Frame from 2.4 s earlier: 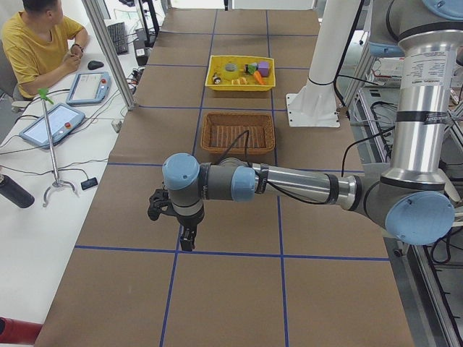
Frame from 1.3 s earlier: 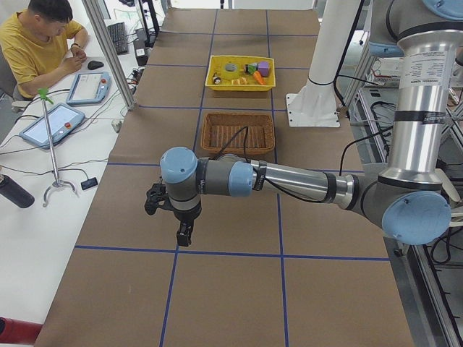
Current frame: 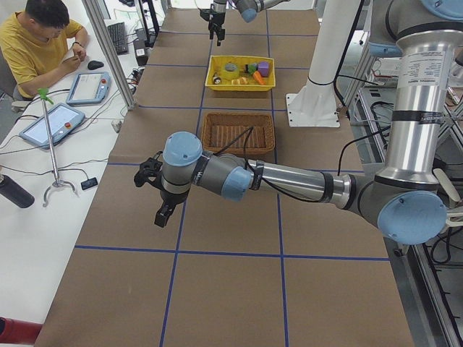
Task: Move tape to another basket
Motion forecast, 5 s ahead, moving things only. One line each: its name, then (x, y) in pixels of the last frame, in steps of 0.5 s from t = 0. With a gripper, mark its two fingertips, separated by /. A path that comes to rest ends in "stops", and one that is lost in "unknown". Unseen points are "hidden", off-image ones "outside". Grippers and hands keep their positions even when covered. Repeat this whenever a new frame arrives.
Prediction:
yellow tape roll: (230, 71) (230, 71) (229, 69) (227, 66) (226, 63) (213, 51) (208, 53) (207, 58) (206, 62) (211, 64) (215, 65)
robot's left gripper: (163, 223)/(177, 201) (163, 223)/(178, 201) (164, 224)/(178, 201) (164, 224)/(178, 202) (165, 224)/(179, 202) (162, 220)/(177, 198) (167, 185)/(184, 166) (183, 130)/(194, 111) (200, 92)/(208, 73) (212, 81)/(218, 62) (214, 80)/(221, 61)
robot's right gripper: (217, 44)/(210, 38) (225, 61)/(218, 54) (228, 67)/(221, 61) (229, 69)/(226, 66) (220, 59)/(218, 57) (209, 45)/(207, 44) (204, 49)/(203, 47) (203, 55)/(202, 54) (205, 62)/(204, 61) (210, 66)/(209, 65) (211, 67)/(210, 66)

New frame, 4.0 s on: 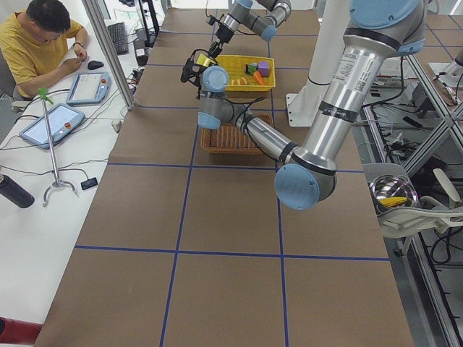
yellow tape roll: (206, 62) (211, 64) (215, 65) (216, 66) (216, 66) (216, 77) (217, 92) (221, 104) (224, 116) (224, 123) (224, 130)
robot's left gripper: (200, 92)/(208, 73) (212, 81)/(218, 62) (214, 80)/(221, 61) (217, 75)/(221, 64) (216, 76)/(220, 65) (218, 88)/(220, 77) (220, 98)/(218, 87) (223, 111)/(221, 100) (225, 120)/(223, 109) (226, 129)/(225, 119) (225, 132)/(226, 119)
robot's right gripper: (205, 62)/(204, 61) (210, 66)/(209, 65) (211, 67)/(210, 66) (214, 68)/(212, 68) (225, 61)/(219, 59) (208, 45)/(205, 43) (194, 31)/(194, 27) (199, 16)/(198, 9) (216, 3)/outside (225, 1)/outside (226, 1)/outside

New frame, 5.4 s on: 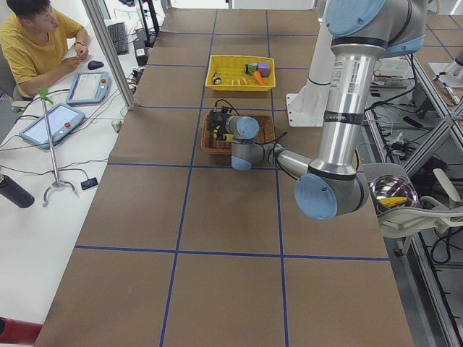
robot's left gripper: (217, 132)/(220, 114) (202, 139)/(207, 120) (178, 166)/(187, 147) (159, 211)/(173, 191) (176, 250)/(188, 225) (199, 271)/(207, 244) (204, 268)/(211, 241) (205, 259)/(212, 232) (205, 258)/(212, 231) (204, 261)/(212, 234) (205, 262)/(213, 235)

